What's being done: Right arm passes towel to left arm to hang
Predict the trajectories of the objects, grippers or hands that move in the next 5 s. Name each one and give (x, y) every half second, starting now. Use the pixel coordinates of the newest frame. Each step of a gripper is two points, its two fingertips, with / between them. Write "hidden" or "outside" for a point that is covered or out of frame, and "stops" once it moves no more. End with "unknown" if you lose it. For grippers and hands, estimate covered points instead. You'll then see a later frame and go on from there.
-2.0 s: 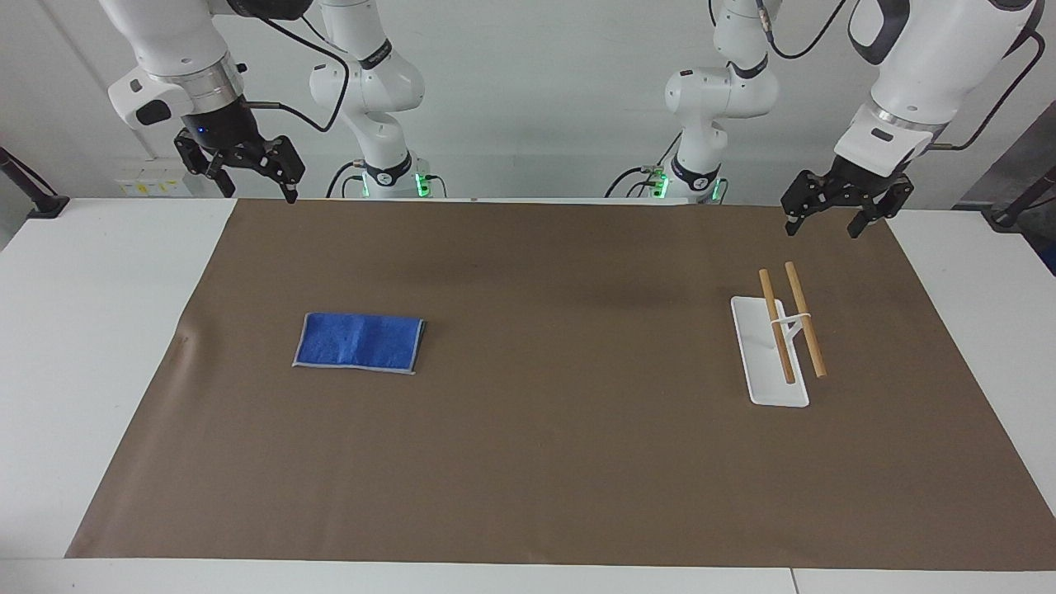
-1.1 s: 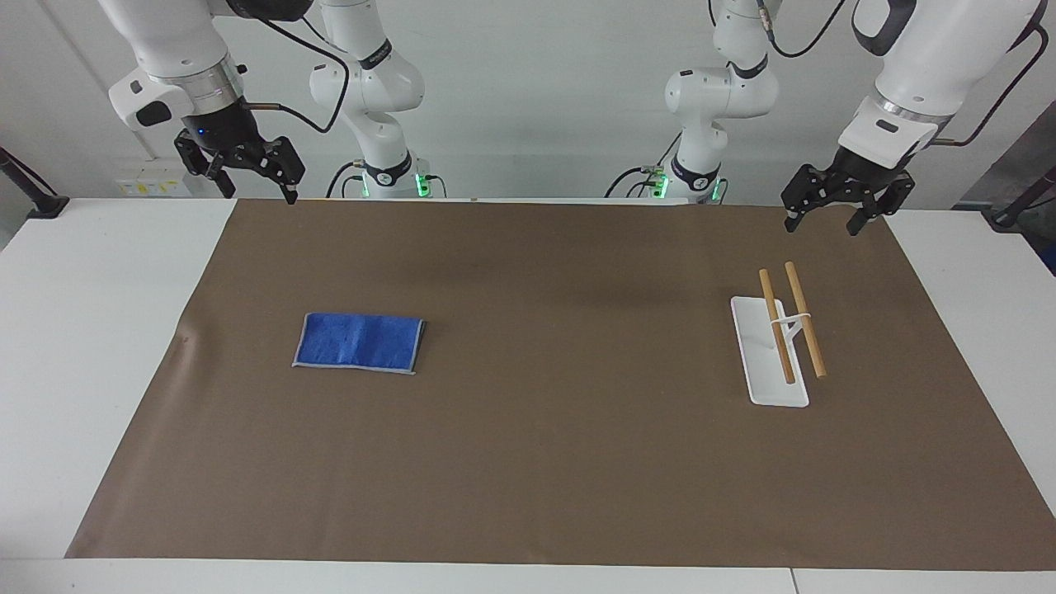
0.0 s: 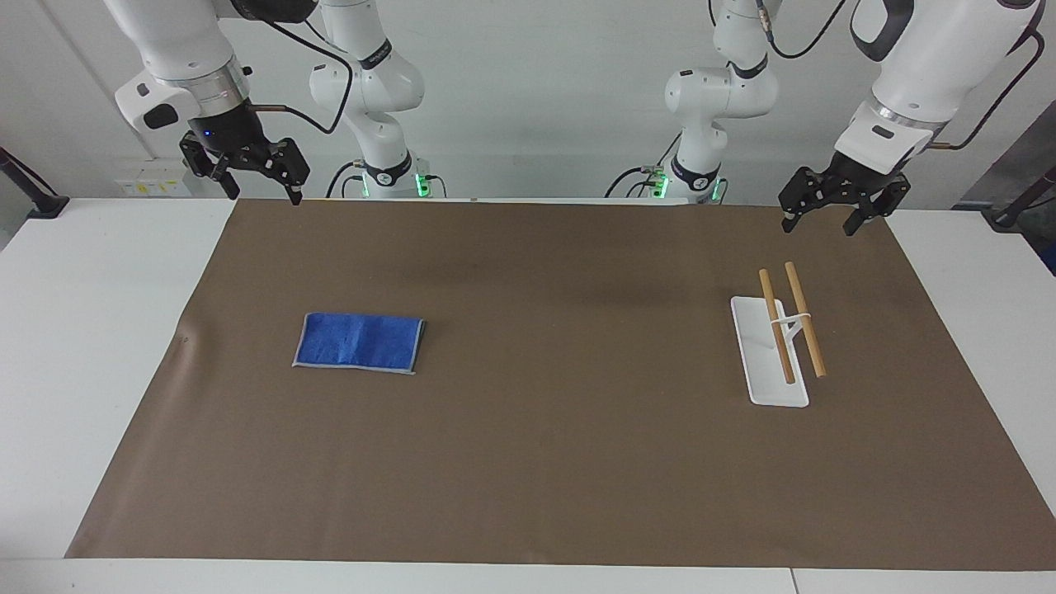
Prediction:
blue towel: (358, 342) (358, 342) (358, 342) (358, 342) (358, 342) (358, 342) (358, 345) (371, 337) (391, 318) (462, 272) (541, 227)
robot's left gripper: (790, 228)/(847, 230) (790, 228)/(847, 230) (790, 228)/(847, 230) (790, 228)/(847, 230) (790, 228)/(847, 230) (790, 228)/(847, 230) (790, 228)/(847, 230) (790, 228)/(847, 230) (790, 228)/(847, 230) (786, 229)/(842, 230) (736, 241)/(779, 235)
robot's right gripper: (253, 218)/(311, 221) (303, 290)/(355, 290) (327, 316)/(373, 316) (340, 332)/(384, 331) (345, 337)/(388, 336) (347, 338)/(384, 337) (361, 341)/(370, 341) (368, 322)/(369, 322) (399, 287)/(401, 287) (471, 242)/(473, 241) (536, 207)/(537, 206)

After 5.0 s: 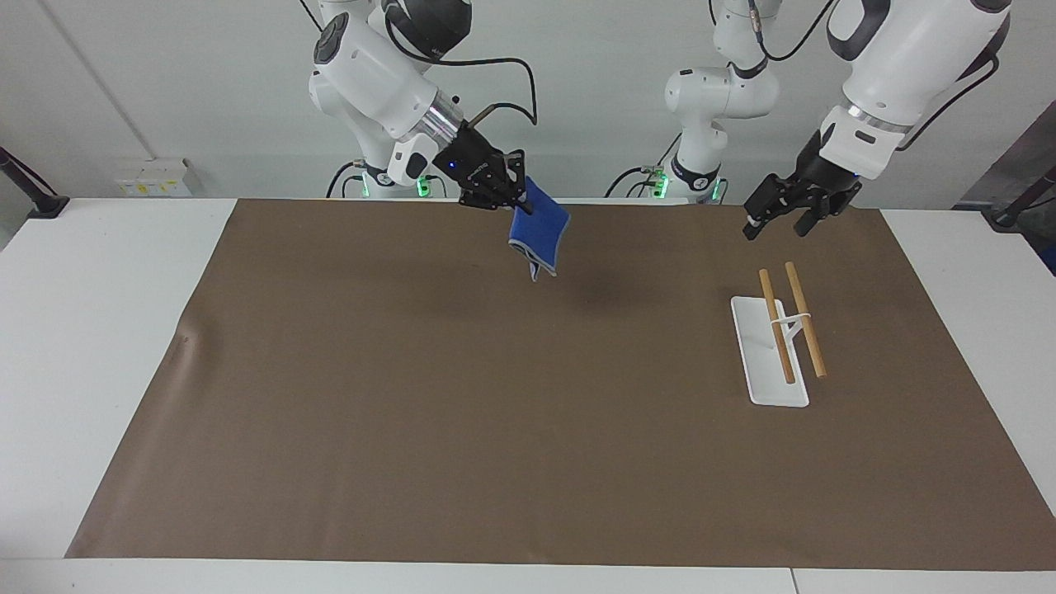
blue towel: (540, 228) (566, 215) (573, 229) (577, 228) (579, 224) (579, 224) (579, 224) (579, 226) (585, 233) (606, 249) (645, 267)
robot's left gripper: (739, 241)/(783, 235) (675, 242)/(699, 223) (630, 241)/(640, 215) (599, 233)/(604, 210) (597, 231)/(594, 209) (600, 233)/(591, 217) (591, 241)/(585, 229) (587, 237)/(587, 237) (590, 236)/(589, 236) (613, 250)/(613, 249) (664, 273)/(664, 272)
robot's right gripper: (534, 208)/(535, 207) (559, 200)/(560, 199) (561, 216)/(563, 215) (567, 213)/(568, 212) (568, 212)/(569, 211) (568, 212)/(569, 211) (568, 212)/(569, 211) (567, 213)/(568, 212) (554, 222)/(570, 202) (481, 261)/(518, 236) (411, 273)/(461, 265)

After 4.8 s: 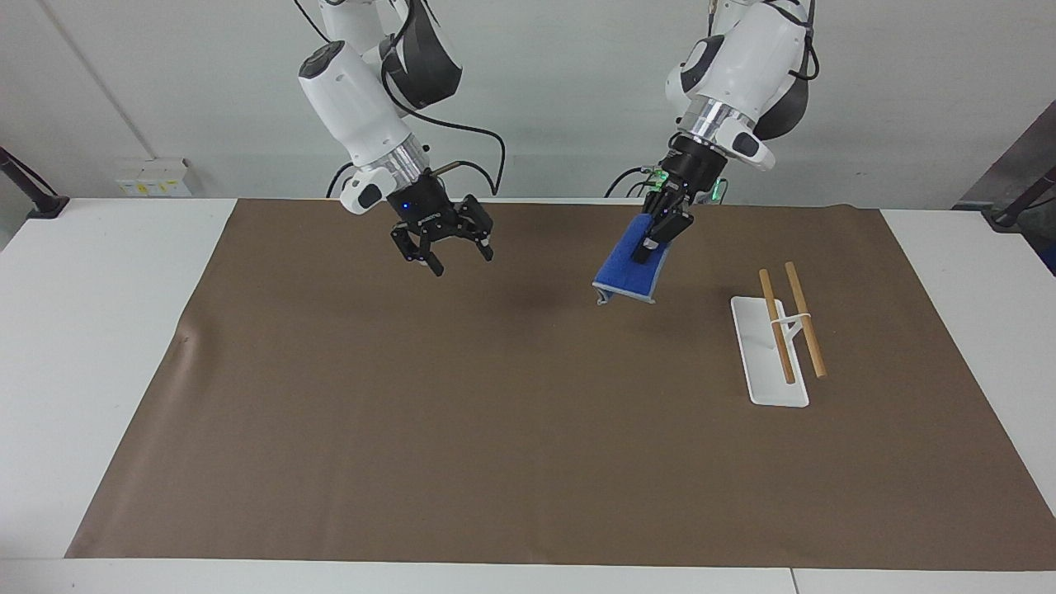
blue towel: (632, 262) (673, 278) (730, 297) (776, 311) (794, 315) (804, 317) (811, 319) (805, 323) (794, 329) (780, 333) (780, 333)
robot's left gripper: (647, 265)/(646, 265) (710, 289)/(710, 288) (767, 305)/(766, 305) (810, 314)/(808, 313) (837, 315)/(836, 315) (849, 316)/(848, 316) (868, 318)/(867, 318) (865, 318)/(864, 317) (891, 311)/(851, 295) (926, 285)/(873, 259) (847, 298)/(828, 267)
robot's right gripper: (434, 274)/(481, 261) (353, 254)/(407, 254) (285, 208)/(343, 214) (255, 195)/(313, 204) (247, 206)/(304, 215) (242, 205)/(302, 212) stops

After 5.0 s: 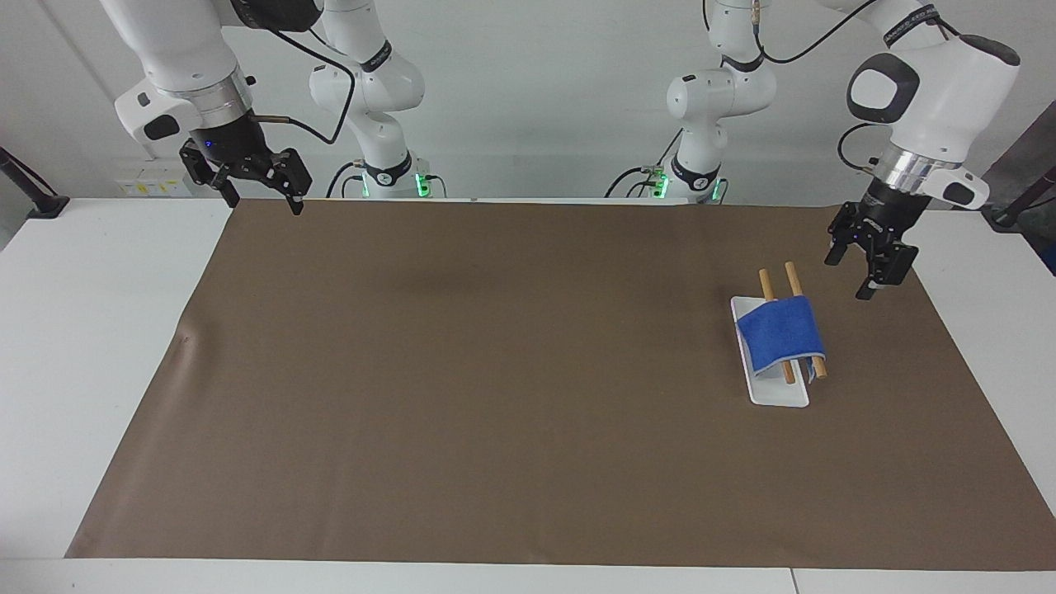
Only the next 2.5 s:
robot's left gripper: (840, 298)/(826, 268) (804, 283)/(842, 269) (788, 256)/(847, 255) (772, 230)/(832, 235) (783, 201)/(844, 206) (794, 200)/(854, 205)

